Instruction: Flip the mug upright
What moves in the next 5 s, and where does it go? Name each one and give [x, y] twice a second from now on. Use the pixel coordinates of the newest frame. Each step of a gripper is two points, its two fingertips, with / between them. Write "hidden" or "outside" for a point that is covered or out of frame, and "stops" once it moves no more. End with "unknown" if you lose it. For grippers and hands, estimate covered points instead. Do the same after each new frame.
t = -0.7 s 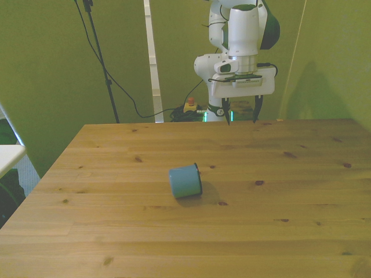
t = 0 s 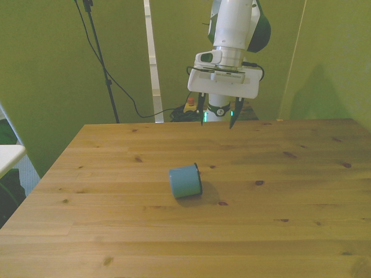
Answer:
blue mug: [185, 181] [185, 181] [185, 181] [185, 181] [185, 181] [185, 181] [185, 181] [189, 175] [192, 168] [201, 162] [225, 160]
gripper: [206, 124]/[231, 126] [187, 130]/[213, 140] [185, 144]/[207, 162] [179, 149]/[197, 170] [169, 154]/[185, 177] [167, 154]/[182, 178] [168, 160]/[180, 178] [171, 166]/[177, 174] [173, 167]/[173, 168] [190, 149]/[190, 149] [215, 163]/[215, 163]

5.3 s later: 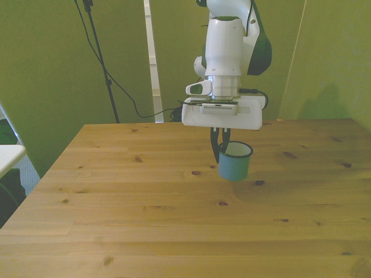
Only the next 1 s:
blue mug: [235, 160] [234, 175] [233, 177]
gripper: [220, 160]/[220, 160] [218, 173]/[218, 173] [217, 176]/[217, 176]

